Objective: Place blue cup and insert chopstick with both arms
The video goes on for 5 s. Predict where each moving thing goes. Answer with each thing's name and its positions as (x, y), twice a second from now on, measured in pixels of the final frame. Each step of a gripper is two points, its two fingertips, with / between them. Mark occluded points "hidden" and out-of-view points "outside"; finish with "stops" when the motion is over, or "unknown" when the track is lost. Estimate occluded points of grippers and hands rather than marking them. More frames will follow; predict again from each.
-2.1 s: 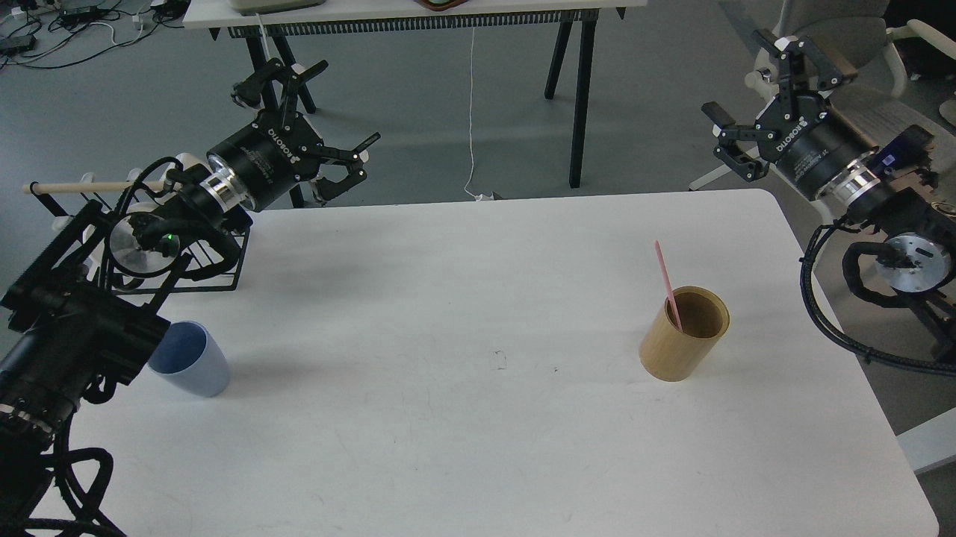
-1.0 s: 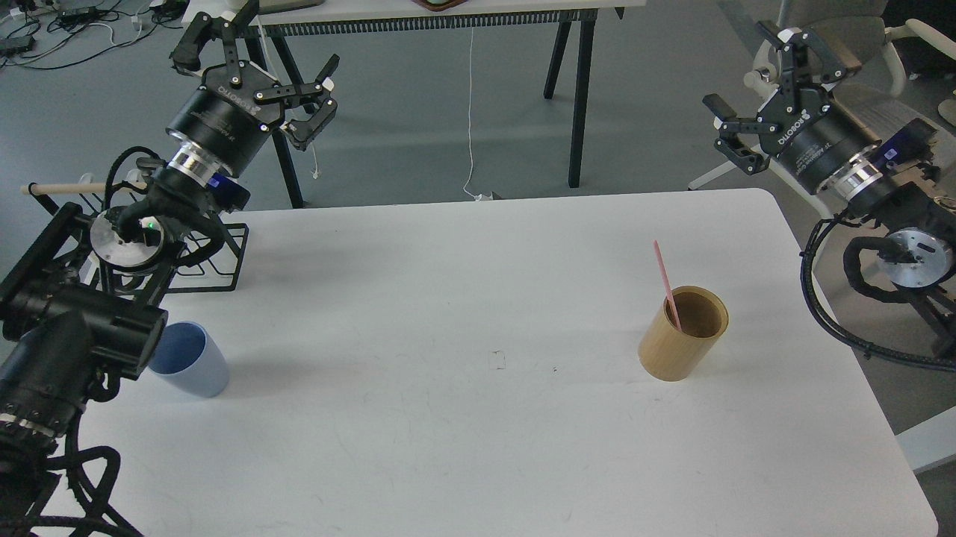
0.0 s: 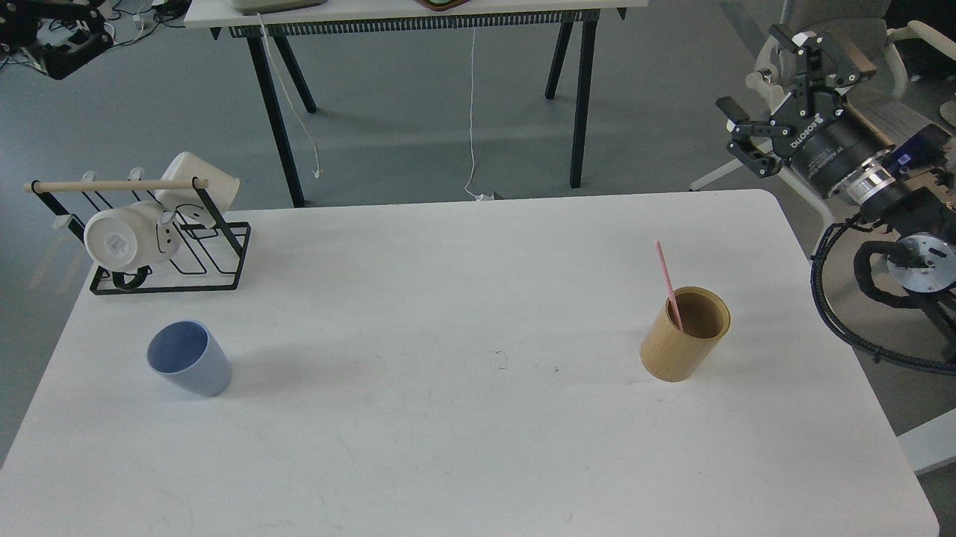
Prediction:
blue cup: (188, 359) (188, 359) (188, 359) (188, 359) (188, 359) (188, 359) (190, 357) (294, 311) (435, 254) (505, 303) (515, 325)
robot's left gripper: outside (215, 137)/(178, 152) (193, 292)/(144, 262) (177, 331)/(127, 307) (173, 334)/(127, 317) (168, 334)/(138, 323) (157, 330)/(157, 330) (193, 275)/(193, 275) (405, 186)/(405, 186) (494, 264)/(494, 264) (500, 287)/(500, 287)
robot's right gripper: (775, 29)/(724, 96) (773, 48)/(723, 113) (775, 59)/(726, 123) (773, 62)/(725, 125) (773, 74)/(726, 136) (774, 84)/(727, 145) (774, 88)/(728, 149) (787, 85)/(737, 145) (944, 42)/(864, 101) outside/(908, 100) outside/(911, 116)

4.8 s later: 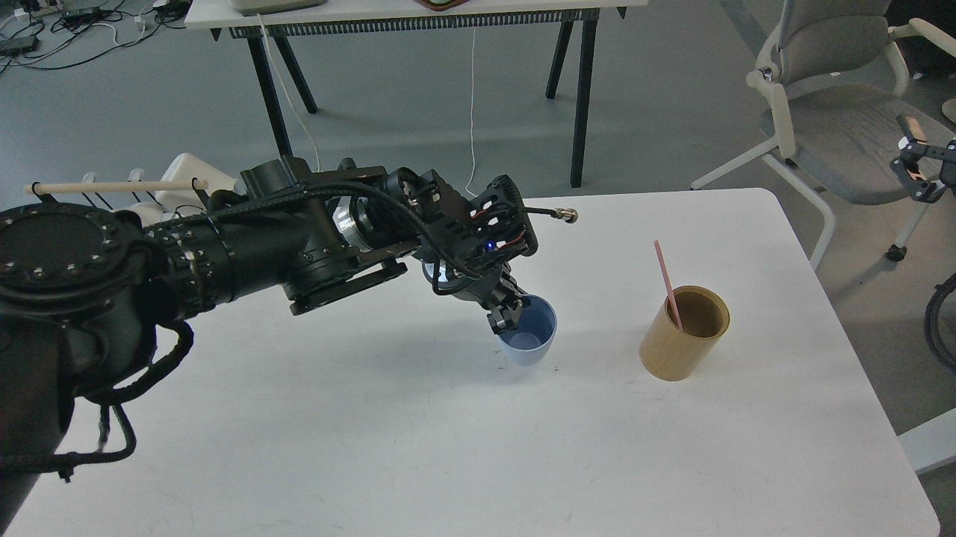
blue cup: (527, 330) (502, 319) (501, 329) stops
pink chopstick: (674, 301) (674, 301) (674, 301) (674, 301) (674, 301) (674, 301) (674, 301) (674, 305) (674, 307) (701, 282) (625, 218)
robot's left gripper: (517, 292)/(517, 292) (493, 285)/(492, 284) (495, 293)/(493, 287) (502, 312)/(490, 276) (555, 198)/(515, 187) (410, 35)/(414, 92) (409, 68)/(416, 124) (404, 88)/(410, 142) (411, 94)/(417, 148) (418, 96)/(424, 150) (392, 124)/(398, 175)
robot's right gripper: outside/(910, 110) outside/(910, 121) outside/(907, 127) outside/(898, 131) (838, 47)/(802, 112) (643, 215)/(679, 204) (641, 269)/(680, 240) (620, 276)/(637, 264) (638, 273)/(638, 272) (677, 256)/(677, 256) (657, 132)/(657, 132)

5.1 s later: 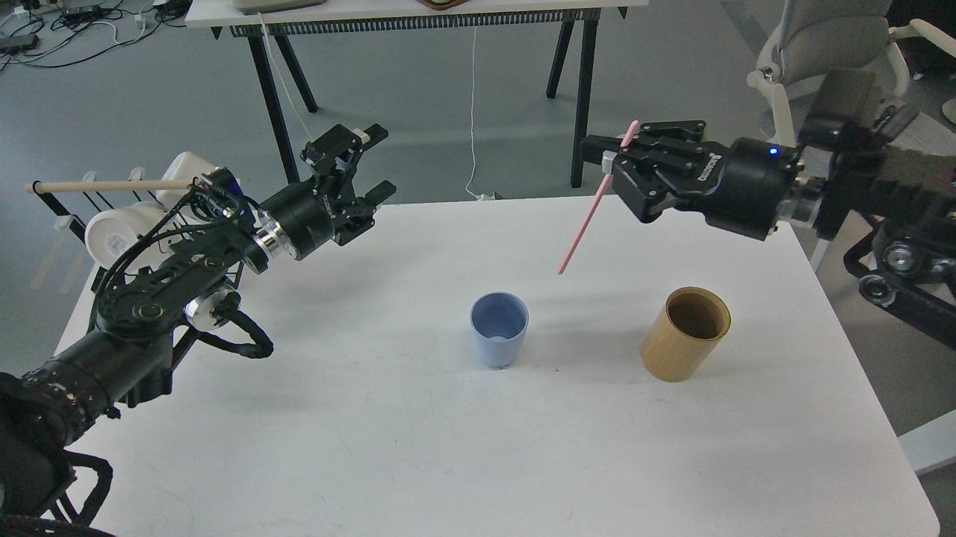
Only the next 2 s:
pink chopstick: (597, 198) (502, 262) (504, 272) (505, 281) (506, 288)
robot's left gripper: (381, 136)/(386, 186) (370, 155)/(376, 204) (372, 157)/(379, 206) (372, 151)/(379, 200) (276, 64)/(313, 120)
robot's right gripper: (586, 150)/(586, 150) (482, 214)/(482, 214) (478, 252)/(512, 207) outside/(617, 22) (797, 5)/(726, 78)

